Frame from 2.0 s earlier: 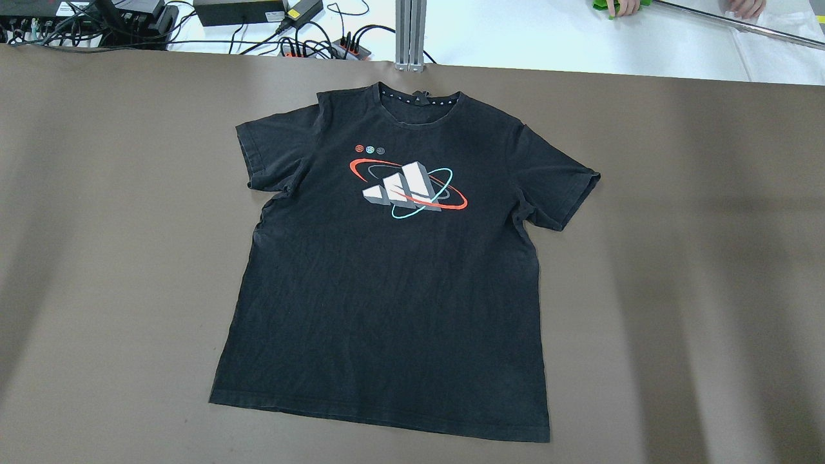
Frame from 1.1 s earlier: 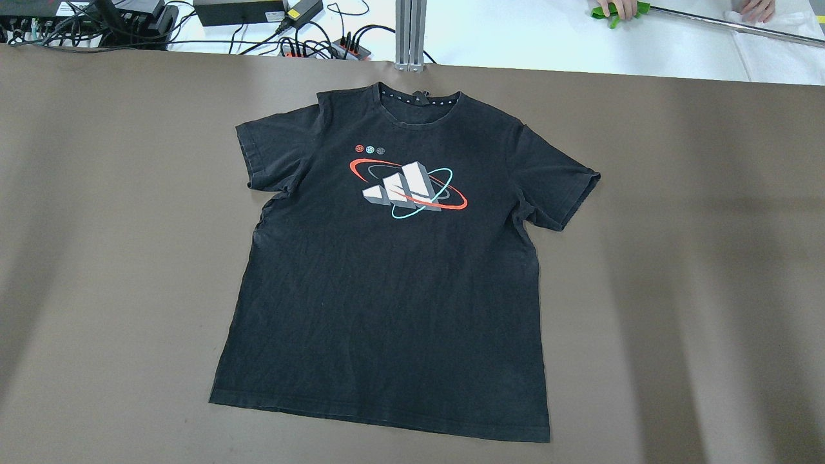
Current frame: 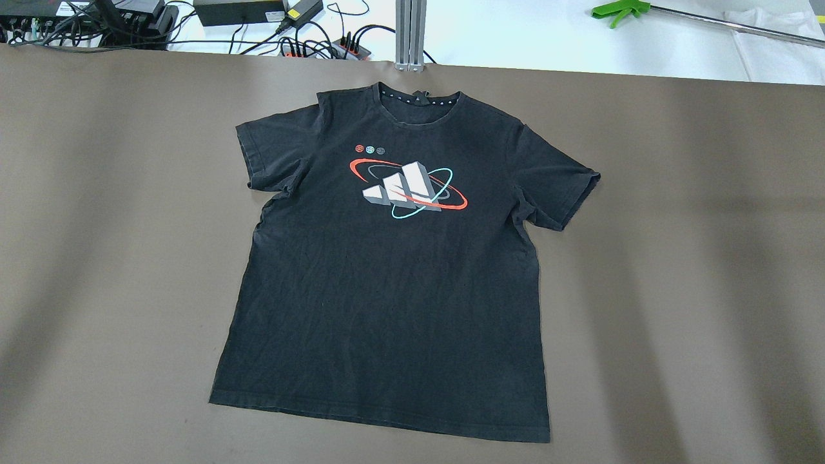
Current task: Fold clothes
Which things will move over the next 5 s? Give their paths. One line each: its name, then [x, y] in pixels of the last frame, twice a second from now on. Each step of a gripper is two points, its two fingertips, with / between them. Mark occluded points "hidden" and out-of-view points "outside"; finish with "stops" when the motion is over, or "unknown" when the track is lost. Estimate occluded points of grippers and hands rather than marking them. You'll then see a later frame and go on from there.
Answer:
robot's left gripper: outside [19, 83]/[71, 94] [101, 96]/[145, 98] [151, 93]/[193, 94] [179, 90]/[220, 89] [183, 90]/[224, 89] [183, 90]/[224, 89] [183, 90]/[225, 88] [183, 88]/[224, 87] [178, 91]/[220, 90] [172, 96]/[213, 95]
robot's right gripper: outside [780, 179]/outside [708, 175]/[751, 166] [643, 178]/[682, 171] [586, 181]/[626, 180] [572, 189]/[610, 188] [565, 199]/[602, 198] [567, 197]/[586, 197] [561, 189]/[565, 189] [527, 163]/[532, 163] [485, 150]/[490, 150]

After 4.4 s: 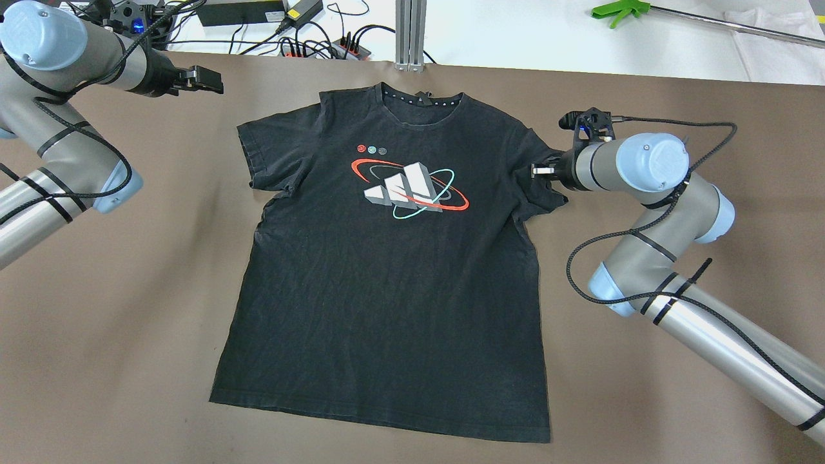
robot's left gripper: [180, 90]/[221, 89] [174, 95]/[215, 94] [168, 99]/[209, 98] [175, 107]/[216, 105] [193, 116]/[234, 114] [222, 131]/[262, 131] [236, 143]/[275, 144] [232, 150]/[271, 153] [239, 152]/[262, 154] [251, 152]/[256, 152] [258, 146]/[263, 146]
robot's right gripper: [540, 173]/[545, 173] [493, 151]/[498, 151] [471, 154]/[480, 153] [456, 157]/[495, 155] [453, 156]/[494, 154] [457, 158]/[497, 156] stops

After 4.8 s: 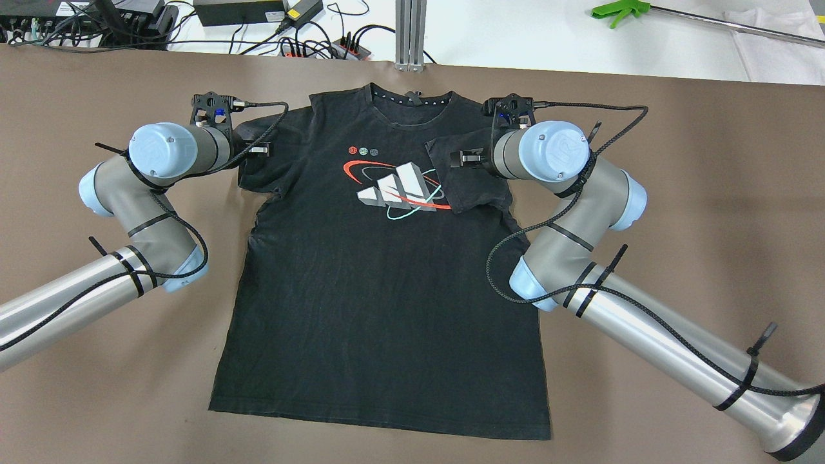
robot's left gripper: [255, 148]/[260, 148] [274, 137]/[279, 137] [313, 147]/[318, 146] [315, 153]/[332, 151] [298, 145]/[340, 140] [280, 152]/[321, 148] [281, 156]/[311, 153] [297, 154]/[300, 154] [312, 150]/[312, 149] [326, 143]/[326, 143] [323, 144]/[325, 143]

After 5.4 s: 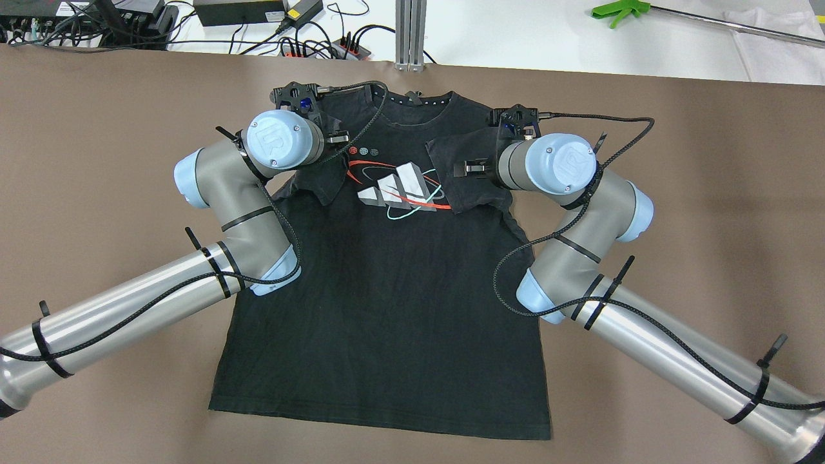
robot's left gripper: [308, 147]/[336, 143] [297, 148]/[339, 143] [280, 153]/[322, 149] [251, 182]/[294, 173] [209, 235]/[251, 212] [224, 284]/[263, 260] [233, 300]/[272, 277] stops
robot's right gripper: [464, 169]/[504, 168] [456, 174]/[497, 175] [456, 176]/[497, 176] [463, 200]/[504, 201] [494, 248]/[533, 254] [525, 290]/[560, 300] [527, 347]/[562, 364] [526, 390]/[562, 406] [518, 416]/[555, 429] [517, 422]/[551, 434] [530, 422]/[531, 423]

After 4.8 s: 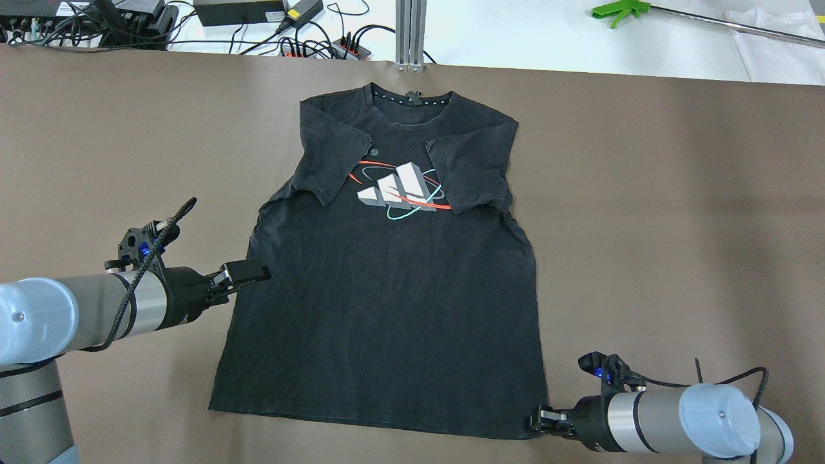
black printed T-shirt: [391, 272] [390, 270] [390, 269] [389, 268] [389, 268] [389, 268] [389, 268] [387, 275] [383, 282] [383, 307] [392, 329]
robot's left gripper: [229, 294]/[268, 273] [229, 297]/[268, 276] [228, 340]/[268, 322] [211, 366]/[252, 351] [205, 387]/[247, 376] [200, 395]/[242, 385] [207, 396]/[245, 387] [231, 393]/[234, 392] [223, 393]/[225, 393] [208, 414]/[209, 414] [210, 439]/[211, 438]
robot's right gripper: [526, 424]/[534, 427] [530, 411]/[531, 411] [533, 394]/[534, 395] [533, 391]/[534, 392] [532, 391]/[533, 391] [532, 390]/[533, 391] [531, 390]/[532, 391] [531, 390]/[532, 391] [525, 392]/[526, 393] [554, 423]/[555, 424] [609, 454]/[610, 455]

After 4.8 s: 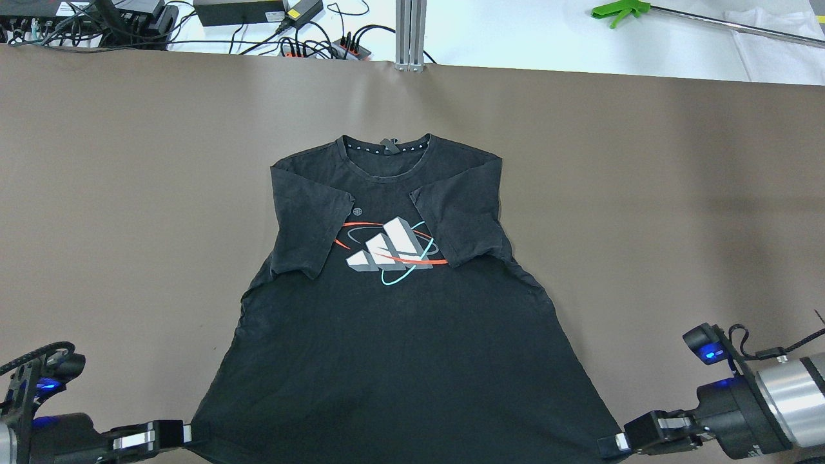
black printed T-shirt: [392, 327] [393, 331] [393, 323] [392, 293] [393, 269] [392, 261] [390, 254] [389, 246] [386, 239] [385, 235] [388, 232]
robot's left gripper: [209, 430]/[210, 429] [208, 445]/[210, 445] [203, 398]/[204, 397] [183, 333]/[185, 332] [190, 308]/[191, 307] [211, 262]/[212, 261] [222, 215]/[223, 215] [231, 190]/[232, 189] [231, 173]/[232, 172] [223, 172]/[224, 171] [248, 154]/[249, 153]
robot's right gripper: [598, 448]/[599, 448] [613, 454]/[613, 455] [592, 373]/[592, 373] [561, 315]/[562, 315] [546, 265]/[547, 266] [549, 215]/[550, 216] [541, 189]/[542, 190] [534, 171]/[535, 171] [532, 158]/[533, 158] [541, 157]/[542, 158] [532, 149]/[533, 149]

